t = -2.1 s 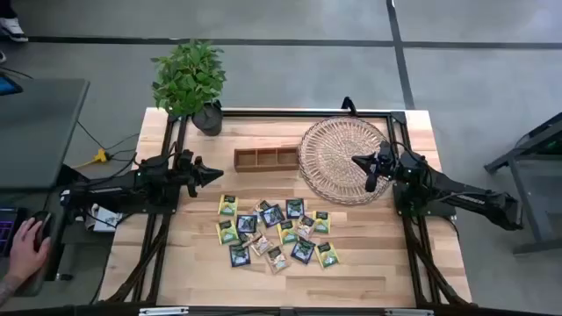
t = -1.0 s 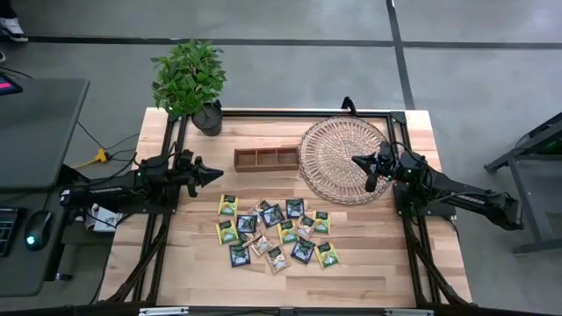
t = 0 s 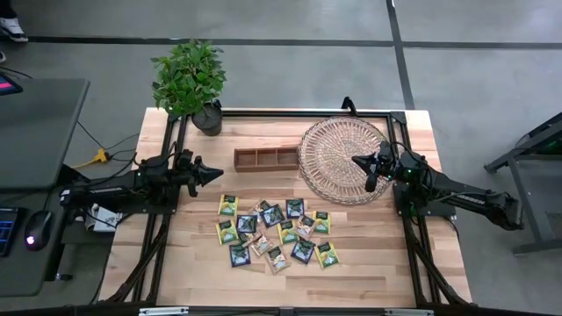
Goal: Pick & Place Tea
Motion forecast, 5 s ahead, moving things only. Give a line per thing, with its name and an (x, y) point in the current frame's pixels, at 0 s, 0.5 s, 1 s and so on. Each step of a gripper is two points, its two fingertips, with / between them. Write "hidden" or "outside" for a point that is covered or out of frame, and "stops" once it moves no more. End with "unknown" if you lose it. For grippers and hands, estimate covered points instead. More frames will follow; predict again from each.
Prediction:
robot's left gripper: (223, 174)/(223, 174) (222, 171)/(222, 171) (220, 165)/(220, 173) (227, 173)/(229, 181) (226, 187)/(225, 195) (224, 187)/(223, 201) (227, 189)/(227, 203) (228, 191)/(228, 204) (226, 196)/(226, 206) (226, 199)/(226, 203) (226, 201)/(226, 202)

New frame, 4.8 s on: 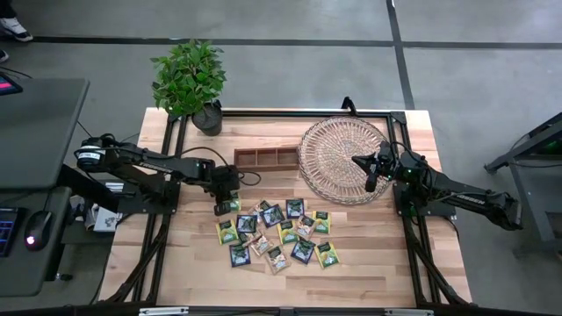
yellow-green tea packet: (233, 202) (234, 195) (236, 185) (242, 166) (247, 161) (249, 158) (248, 156) stops
robot's left gripper: (226, 202)/(226, 202) (226, 197)/(226, 197) (233, 176)/(233, 176) (238, 158)/(238, 158) (245, 156)/(245, 156) (245, 148)/(245, 148) (246, 151)/(246, 151) (246, 151)/(246, 151) (246, 150)/(247, 153) (243, 143)/(246, 149) (240, 138)/(243, 145)

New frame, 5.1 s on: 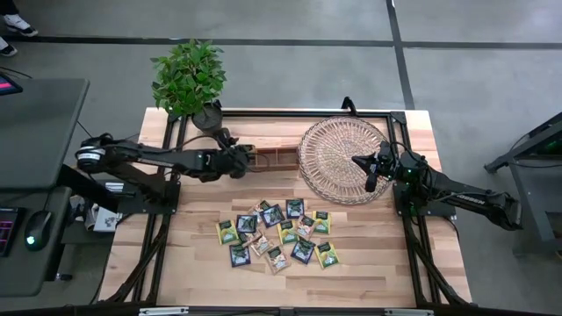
robot's left gripper: (238, 139)/(241, 147) (230, 168)/(232, 177) (221, 196)/(224, 204) (224, 221)/(224, 229) (223, 221)/(223, 228) (225, 215)/(226, 223) (224, 215)/(226, 227) (228, 221)/(229, 232) (227, 224)/(228, 235) (224, 228)/(225, 236) (224, 230)/(224, 236)

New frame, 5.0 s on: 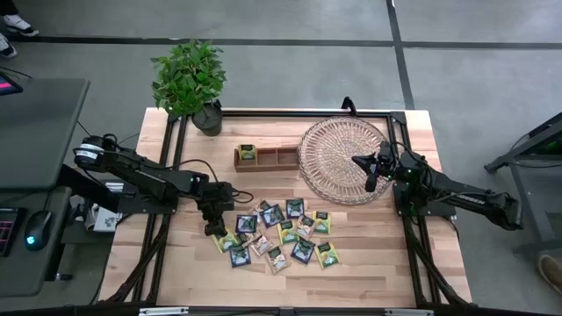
yellow-green tea packet: (225, 240) (225, 241) (224, 242) (224, 242) (225, 238) (227, 233) (227, 233) (227, 233) (234, 232) (238, 228) (240, 222)
robot's left gripper: (224, 230)/(224, 236) (223, 230)/(223, 234) (223, 232)/(223, 232) (224, 232)/(224, 232) (228, 226)/(228, 226) (230, 213)/(230, 213) (224, 219)/(224, 219) (228, 220)/(228, 230) (226, 216)/(228, 228) (227, 220)/(227, 220) (223, 205)/(223, 205)

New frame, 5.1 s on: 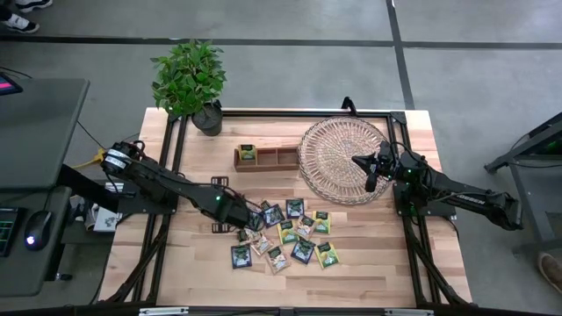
robot's left gripper: (225, 201)/(225, 201) (237, 171)/(237, 171) (250, 155)/(250, 155) (248, 147)/(248, 147) (248, 149)/(248, 149) (247, 152)/(247, 152) (247, 149)/(247, 156) (245, 146)/(245, 155) (256, 160)/(257, 171) (261, 179)/(268, 187) (256, 188)/(263, 197)

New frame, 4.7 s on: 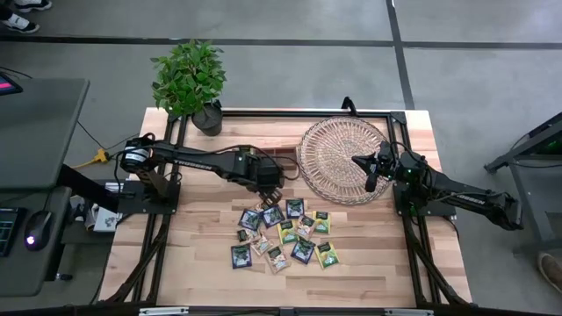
robot's left gripper: (262, 182)/(269, 190) (255, 194)/(262, 203) (250, 210)/(259, 216) (255, 215)/(265, 221) (256, 220)/(265, 226) (255, 221)/(264, 227) (253, 218)/(262, 224) (252, 219)/(260, 225) (252, 217)/(260, 223) (256, 220)/(256, 220) (256, 218)/(256, 218)

